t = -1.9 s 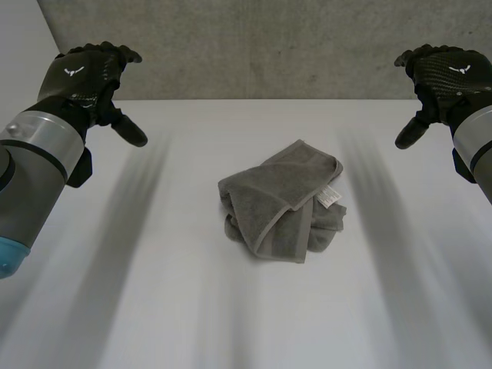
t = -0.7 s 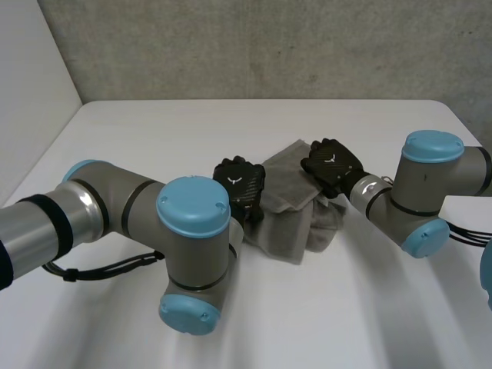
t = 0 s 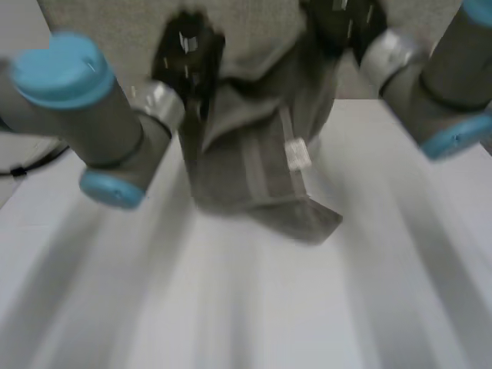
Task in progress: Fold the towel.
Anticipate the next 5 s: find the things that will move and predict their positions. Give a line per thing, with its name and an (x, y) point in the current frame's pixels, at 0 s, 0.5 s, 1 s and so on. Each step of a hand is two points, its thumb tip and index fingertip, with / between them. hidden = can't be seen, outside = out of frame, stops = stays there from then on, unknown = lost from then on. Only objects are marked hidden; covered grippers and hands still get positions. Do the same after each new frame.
gray towel: (261, 142) (260, 145) (266, 174) (269, 192) (270, 191) (272, 188) (275, 183) (276, 177) (261, 138) (269, 177) (270, 189)
left robot hand: (204, 104)/(220, 50) (203, 163)/(233, 114) (200, 216)/(227, 153) (204, 256)/(224, 186) (214, 266)/(229, 198) (223, 265)/(232, 204) (219, 228)/(223, 185) (211, 192)/(219, 153) (215, 113)/(229, 75) (208, 204)/(229, 167) (204, 214)/(225, 185)
right robot hand: (329, 52)/(306, 12) (338, 178)/(304, 142) (351, 230)/(316, 175) (353, 260)/(320, 198) (344, 238)/(319, 194) (336, 213)/(316, 181) (339, 195)/(321, 163) (340, 180)/(321, 150) (335, 112)/(312, 79) (337, 195)/(309, 162) (335, 226)/(308, 190)

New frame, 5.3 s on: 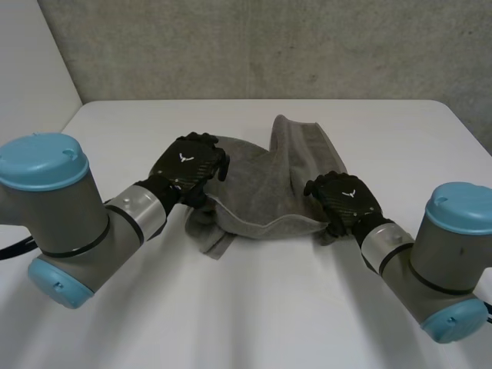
gray towel: (269, 189) (269, 188) (273, 182) (291, 176) (299, 180) (303, 183) (295, 167) (284, 147) (273, 127) (273, 151) (277, 186)
left robot hand: (202, 202)/(222, 178) (198, 209)/(217, 184) (192, 209)/(205, 182) (190, 204)/(197, 178) (216, 229)/(224, 202) (216, 230)/(223, 206) (200, 195)/(209, 171) (183, 153)/(193, 128) (166, 111)/(178, 85) (170, 155)/(182, 132) (178, 221)/(191, 200)
right robot hand: (332, 231)/(307, 192) (331, 212)/(316, 184) (339, 179)/(329, 160) (376, 155)/(362, 135) (387, 161)/(371, 140) (395, 162)/(378, 141) (393, 152)/(375, 129) (389, 139)/(370, 114) (385, 126)/(364, 100) (383, 168)/(359, 139) (382, 225)/(355, 192)

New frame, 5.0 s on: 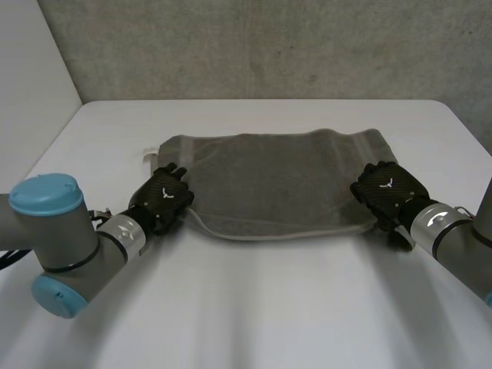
gray towel: (277, 186) (277, 185) (277, 182) (283, 176) (288, 182) (290, 197) (286, 201) stops
left robot hand: (178, 221)/(191, 200) (172, 221)/(185, 198) (161, 218)/(177, 193) (149, 218)/(164, 187) (132, 210)/(153, 177) (132, 200)/(155, 169) (153, 185)/(173, 159) (157, 195)/(187, 147) (144, 197)/(176, 144) (147, 204)/(178, 145) (150, 213)/(182, 158)
right robot hand: (382, 225)/(355, 192) (392, 226)/(371, 193) (406, 225)/(392, 194) (435, 202)/(425, 181) (464, 176)/(450, 154) (465, 154)/(450, 133) (422, 164)/(407, 144) (407, 160)/(389, 131) (422, 167)/(399, 112) (440, 179)/(417, 123) (425, 195)/(407, 151)

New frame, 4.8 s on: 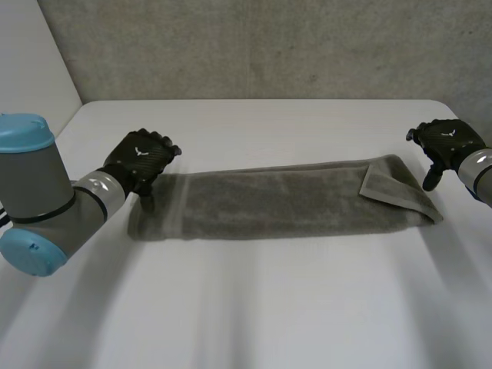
gray towel: (286, 201) (286, 201) (286, 201) (286, 201) (287, 200) (289, 200) (291, 200) (293, 200) (303, 203) (293, 207) (282, 208)
left robot hand: (148, 209)/(180, 151) (152, 220)/(184, 168) (151, 219)/(183, 171) (152, 221)/(184, 173) (152, 220)/(184, 175) (152, 220)/(184, 176) (152, 221)/(184, 177) (152, 221)/(184, 177) (151, 227)/(182, 175) (151, 230)/(181, 174) (165, 222)/(196, 164)
right robot hand: (427, 188)/(408, 138) (421, 207)/(406, 171) (418, 217)/(406, 184) (434, 223)/(421, 189) (441, 206)/(434, 170) (444, 201)/(438, 166) (445, 203)/(436, 172) (446, 204)/(434, 179) (394, 156)/(375, 125) (280, 172)/(253, 141) (261, 209)/(229, 167)

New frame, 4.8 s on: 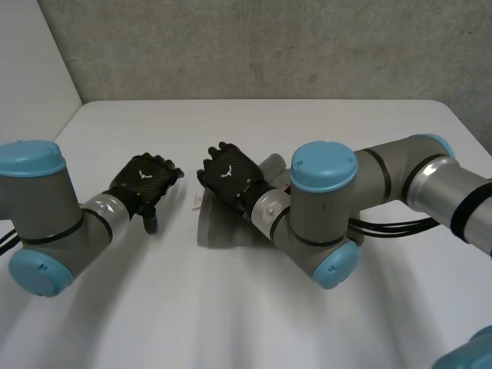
gray towel: (282, 208) (282, 208) (283, 210) (283, 212) (284, 213) (284, 213) (283, 216) (286, 217) (285, 217) (280, 216) (278, 216)
left robot hand: (152, 231)/(182, 175) (185, 208)/(217, 149) (197, 218)/(223, 171) (208, 228)/(228, 193) (214, 232)/(230, 201) (214, 228)/(231, 196) (206, 258)/(224, 221) (242, 228)/(261, 188) (233, 234)/(251, 195) (201, 243)/(218, 196) (224, 243)/(246, 195)
right robot hand: (231, 209)/(201, 178) (307, 209)/(270, 151) (322, 223)/(292, 178) (337, 237)/(315, 204) (343, 243)/(323, 215) (343, 241)/(323, 213) (356, 250)/(333, 218) (354, 257)/(328, 226) (356, 257)/(328, 225) (355, 270)/(320, 215) (354, 274)/(319, 214)

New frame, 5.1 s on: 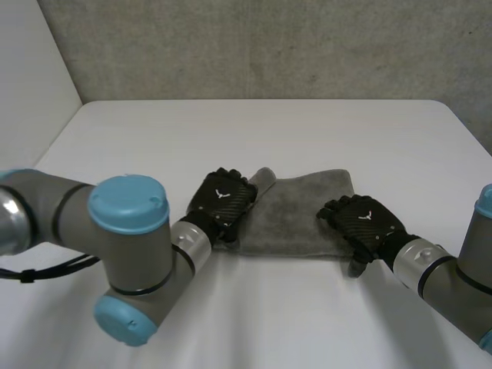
gray towel: (278, 216) (278, 215) (277, 215) (277, 214) (277, 214) (277, 214) (278, 215) (287, 215) (270, 220) (255, 225) (254, 226)
left robot hand: (231, 242)/(254, 195) (228, 226)/(248, 177) (225, 210)/(241, 158) (223, 200)/(237, 148) (221, 199)/(235, 150) (209, 201)/(221, 154) (197, 198)/(210, 148) (181, 210)/(193, 159) (172, 208)/(182, 156) (177, 194)/(186, 141) (209, 208)/(218, 156)
right robot hand: (354, 274)/(319, 214) (354, 273)/(320, 218) (353, 272)/(322, 221) (355, 271)/(324, 219) (360, 268)/(327, 209) (365, 264)/(331, 199) (369, 257)/(345, 209) (384, 224)/(361, 189) (296, 237)/(269, 208) (258, 236)/(216, 192) (290, 231)/(254, 175)

